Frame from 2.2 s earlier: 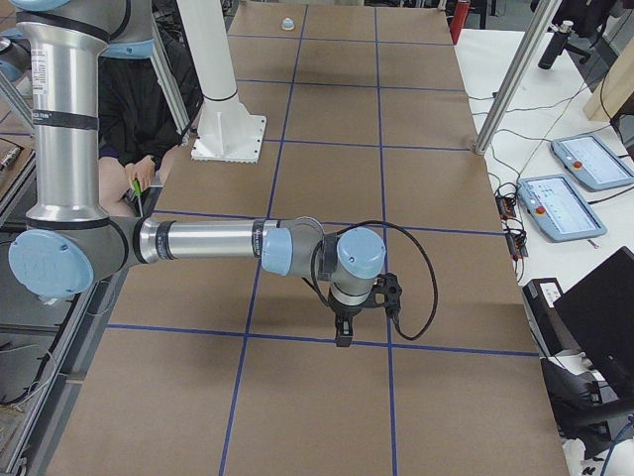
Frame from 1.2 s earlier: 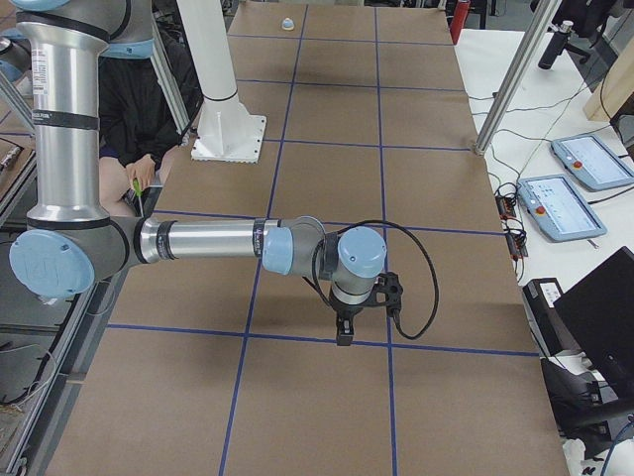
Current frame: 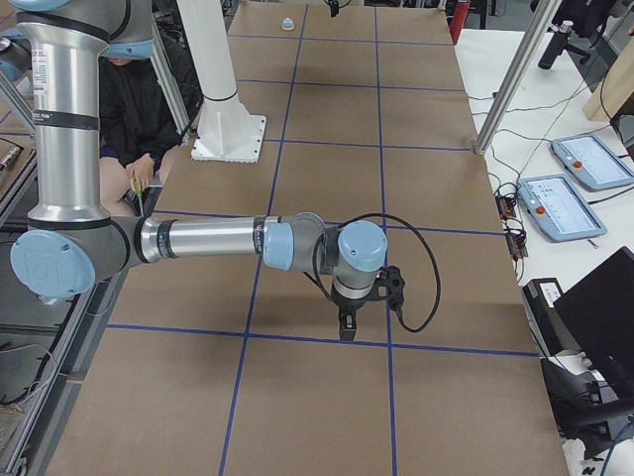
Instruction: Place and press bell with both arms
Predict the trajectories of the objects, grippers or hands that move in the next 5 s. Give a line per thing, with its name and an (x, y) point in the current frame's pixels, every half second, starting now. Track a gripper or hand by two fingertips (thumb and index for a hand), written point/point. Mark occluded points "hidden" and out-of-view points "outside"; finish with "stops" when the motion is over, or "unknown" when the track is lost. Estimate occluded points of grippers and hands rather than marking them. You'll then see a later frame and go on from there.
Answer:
robot's left gripper: outside/(333, 16) (302, 21)/(313, 36) (290, 20)/(305, 30) (286, 21)/(302, 27) (282, 24)/(298, 26) (281, 26)/(297, 26) stops
robot's right gripper: (343, 297)/(344, 333) (344, 294)/(346, 330) (345, 289)/(347, 324) (347, 284)/(350, 319) (349, 278)/(353, 313) (348, 274)/(353, 309) stops

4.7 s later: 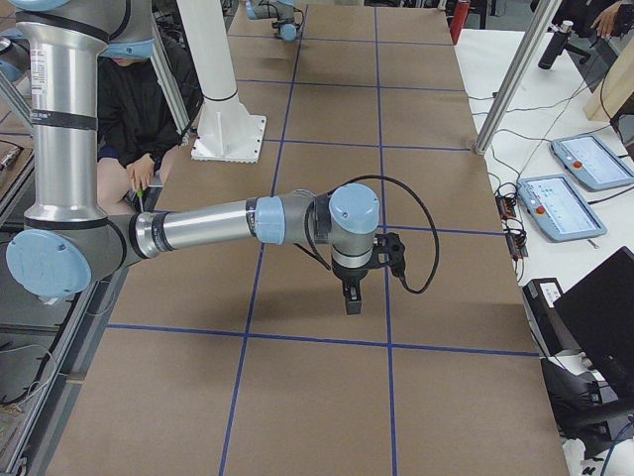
small blue and white bell: hidden hidden hidden hidden hidden hidden hidden hidden hidden (403, 62) (393, 85)
hand on the right: (132, 184)/(139, 190) (132, 184)/(139, 190) (132, 184)/(139, 190) (132, 184)/(139, 190) (132, 184)/(139, 190) (134, 186)/(144, 186) (137, 188)/(149, 182) (137, 188)/(148, 182) (137, 188)/(148, 182) (133, 186)/(143, 182) (123, 178)/(130, 182)
hand on the left: outside outside outside outside outside outside (119, 155)/(113, 163) (121, 156)/(116, 165) (123, 158)/(119, 166) (127, 158)/(123, 167) (136, 158)/(131, 166)
robot's left gripper: (277, 26)/(292, 27) (277, 25)/(292, 26) (278, 21)/(289, 22) (277, 4)/(288, 6) outside outside/(313, 6) outside/(360, 0) (387, 2)/(395, 12) (405, 32)/(410, 43) (404, 59)/(406, 68) (397, 87)/(397, 94)

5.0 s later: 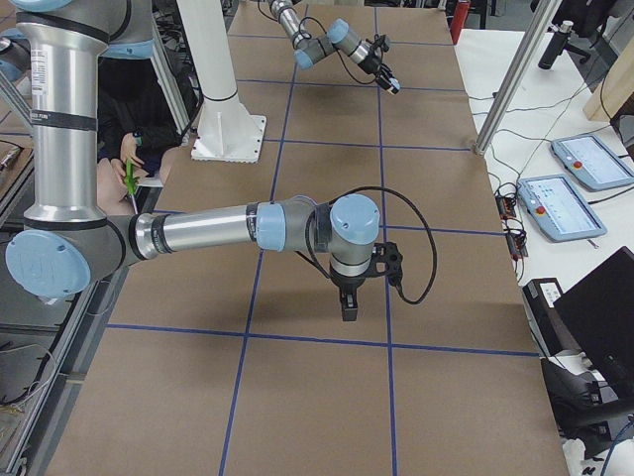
small blue and white bell: (393, 85) (391, 102) (389, 120) (387, 130) (386, 135) (383, 139) (379, 141) (376, 143) (376, 143) (376, 143) hidden
hand on the right: (123, 178)/(130, 182) (123, 172)/(131, 175) (124, 165)/(132, 168) (124, 162)/(133, 165) (125, 162)/(134, 165) (125, 162)/(135, 165) stops
hand on the left: (136, 158)/(131, 166) (134, 150)/(130, 158) (132, 142)/(130, 151) (129, 138)/(129, 148) (127, 136)/(128, 149) (129, 136)/(132, 148) stops
robot's left gripper: (397, 86)/(397, 94) (395, 109)/(394, 117) (394, 124)/(394, 133) (392, 131)/(391, 140) (391, 135)/(391, 145) (390, 137)/(389, 147) (389, 138)/(388, 148) (388, 137)/(387, 149) (394, 133)/(393, 145) (420, 111)/(418, 124) (435, 84)/(432, 97)
robot's right gripper: (343, 280)/(347, 314) (341, 283)/(345, 317) (341, 282)/(345, 317) (343, 281)/(347, 315) (343, 280)/(347, 314) (343, 280)/(347, 314) (343, 279)/(347, 314) (343, 279)/(348, 313) (343, 278)/(348, 313) (346, 275)/(353, 309) (362, 258)/(370, 289)

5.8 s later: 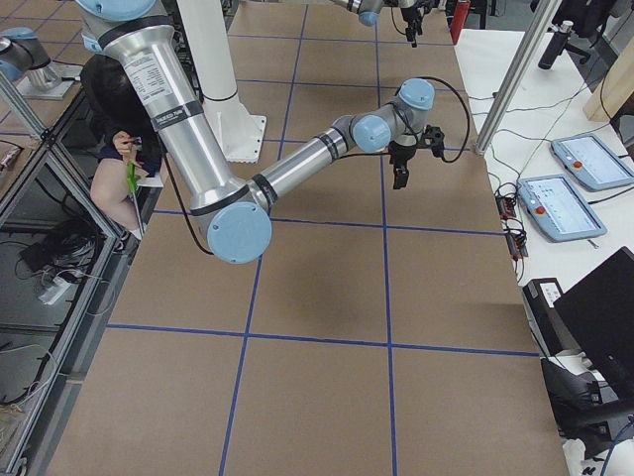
robot's left gripper: (419, 36)/(414, 48) (399, 20)/(394, 31) (384, 16)/(378, 26) (376, 12)/(371, 22) stops
robot's right gripper: (393, 165)/(396, 189) (395, 128)/(395, 147) (395, 111)/(393, 123) (385, 120)/(385, 121) (382, 129)/(382, 129) (381, 134)/(381, 134) (380, 138)/(380, 138) (378, 140)/(378, 140) (378, 139)/(378, 139) (383, 128)/(383, 128) (388, 135)/(389, 146)

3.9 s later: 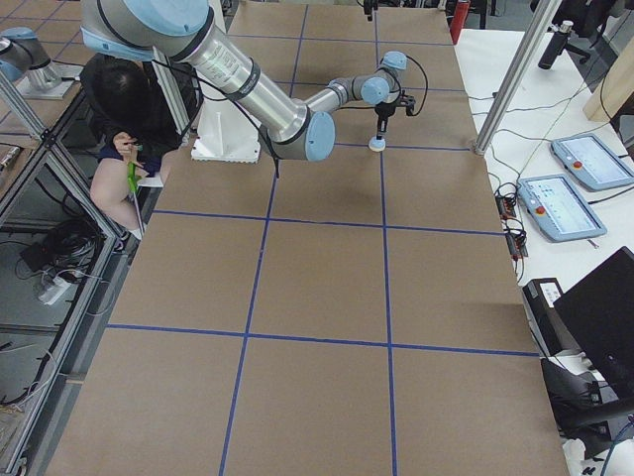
robot's left gripper: (374, 12)/(369, 23) (374, 13)/(369, 23) (374, 11)/(368, 22) outside/(365, 6) outside outside outside outside stops
robot's right gripper: (378, 140)/(378, 140) (383, 129)/(383, 129) (387, 130)/(387, 140) (391, 169)/(399, 188) (376, 225)/(386, 250) (351, 292)/(362, 326) (334, 313)/(341, 349) (332, 313)/(338, 349) (335, 315)/(341, 352) (337, 315)/(343, 351) (340, 311)/(347, 347)

